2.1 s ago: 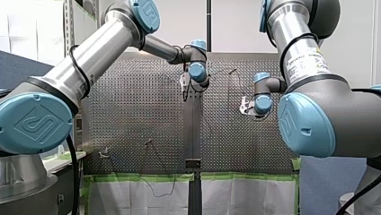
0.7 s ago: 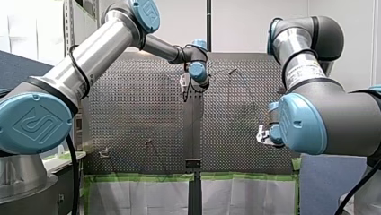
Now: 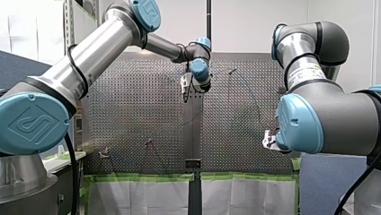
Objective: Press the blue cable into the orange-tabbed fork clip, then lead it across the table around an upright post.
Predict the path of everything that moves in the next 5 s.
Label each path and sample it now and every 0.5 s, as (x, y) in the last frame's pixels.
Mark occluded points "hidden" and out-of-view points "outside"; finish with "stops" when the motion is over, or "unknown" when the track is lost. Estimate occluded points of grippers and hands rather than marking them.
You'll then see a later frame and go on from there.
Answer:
robot's left gripper: (207, 86) (210, 86) (211, 77) (221, 67) (223, 67) (219, 68) (219, 69) (218, 56) (212, 43) (207, 31) (199, 19)

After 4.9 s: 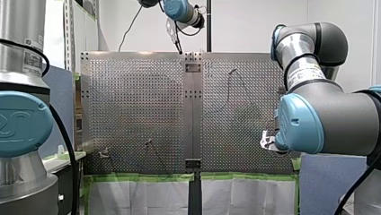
robot's left gripper: (200, 21) (201, 36) (200, 48) (194, 64) (184, 83) (177, 105) (168, 119) (164, 124) stops

